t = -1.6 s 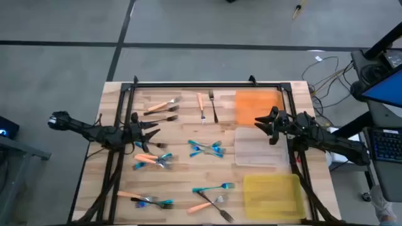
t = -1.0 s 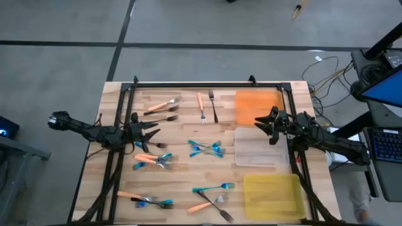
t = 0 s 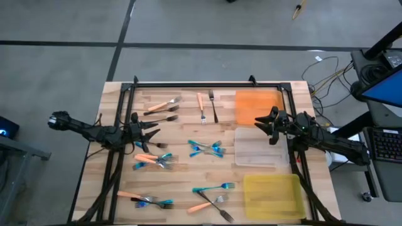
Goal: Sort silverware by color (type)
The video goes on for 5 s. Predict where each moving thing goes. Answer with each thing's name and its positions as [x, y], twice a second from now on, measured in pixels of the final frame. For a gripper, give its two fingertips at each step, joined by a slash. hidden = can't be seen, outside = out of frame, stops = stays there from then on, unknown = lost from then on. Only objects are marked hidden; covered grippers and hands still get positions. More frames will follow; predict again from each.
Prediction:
robot's right gripper: [252, 125]/[252, 121] [252, 125]/[252, 121] [252, 125]/[252, 121] [252, 125]/[252, 121] [252, 125]/[252, 121] [252, 125]/[252, 121] [252, 123]/[253, 119] [254, 120]/[254, 116] [248, 109]/[250, 107] [236, 103]/[240, 101] [223, 102]/[229, 99]

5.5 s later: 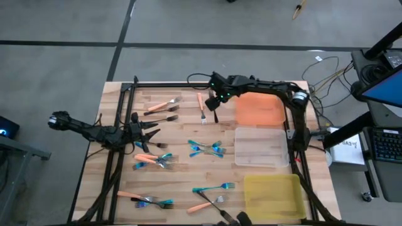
black fork: [214, 106] [214, 106] [214, 106] [216, 105] [226, 100] [245, 95] [254, 101] [256, 106] [253, 108] stops
robot's right gripper: [213, 103]/[219, 99] [211, 102]/[217, 100] [212, 105]/[218, 103] [215, 104]/[215, 103] [215, 92]/[215, 92] [249, 92]/[249, 92] [258, 103]/[258, 103] [251, 100]/[252, 100] [249, 101]/[251, 99] [229, 101]/[231, 98] [214, 118]/[216, 115]

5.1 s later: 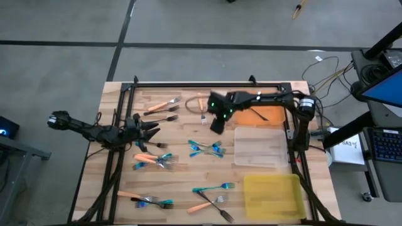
iridescent blue fork: [207, 147] [207, 147] [207, 147] [207, 146] [208, 145] [222, 140] [237, 140] [251, 140] [260, 142] stops
robot's right gripper: [215, 126]/[216, 123] [210, 139]/[210, 136] [205, 146]/[206, 143] [205, 147]/[205, 144] [205, 145]/[205, 144] [217, 139]/[217, 139] [239, 138]/[239, 137] [258, 141]/[258, 141] [256, 141]/[257, 139] [244, 147]/[244, 144] [227, 169]/[227, 166]

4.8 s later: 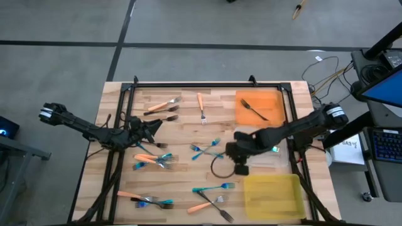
black fork: [216, 207] [216, 207] [216, 207] [216, 207] [216, 207] [216, 207] [215, 207] [216, 203] [230, 163] [249, 119] [258, 106]
robot's left gripper: [161, 120]/[162, 121] [163, 124]/[165, 126] [166, 128]/[167, 130] [166, 130]/[168, 132] [168, 133]/[168, 135] [168, 134]/[169, 137] [168, 134]/[169, 137] [168, 134]/[169, 137] [168, 132]/[168, 134] [166, 127]/[167, 129] [166, 127]/[167, 129]
robot's right gripper: [231, 160]/[231, 157] [225, 183]/[225, 180] [221, 196]/[220, 193] [214, 202]/[214, 199] [207, 200]/[208, 196] [206, 201]/[208, 195] [207, 199]/[207, 197] [205, 201]/[205, 201] [218, 159]/[218, 159] [240, 110]/[240, 110] [254, 99]/[254, 99]

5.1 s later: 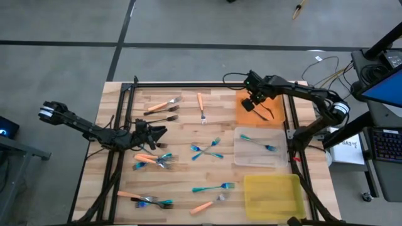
iridescent blue fork: [207, 151] [207, 151] [207, 151] [207, 151] [207, 151] [207, 151] [207, 151] [213, 146] [231, 142] [255, 140] hidden
robot's right gripper: [254, 100]/[255, 99] [247, 101]/[250, 99] [225, 129]/[227, 126] [217, 149]/[218, 146] [208, 154]/[209, 150] [209, 153]/[210, 150] [210, 153]/[210, 153] [210, 148]/[210, 148] [247, 139]/[247, 139] [259, 143]/[259, 142] [244, 153]/[246, 149]

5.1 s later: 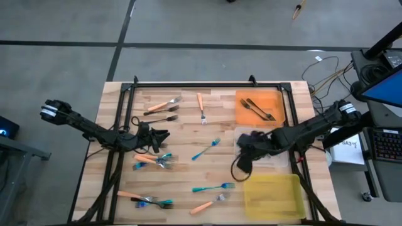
iridescent blue fork: [214, 188] [214, 188] [214, 188] [214, 188] [217, 181] [219, 174] [230, 165] [247, 154] [261, 144] [256, 144] [256, 145]
robot's right gripper: [237, 157]/[239, 153] [226, 181]/[226, 177] [219, 188]/[219, 184] [219, 188]/[219, 185] [219, 186]/[219, 186] [220, 183]/[220, 183] [238, 151]/[238, 150] [262, 142]/[262, 141] [263, 145]/[265, 143] [236, 164]/[237, 161] [223, 195]/[223, 191]

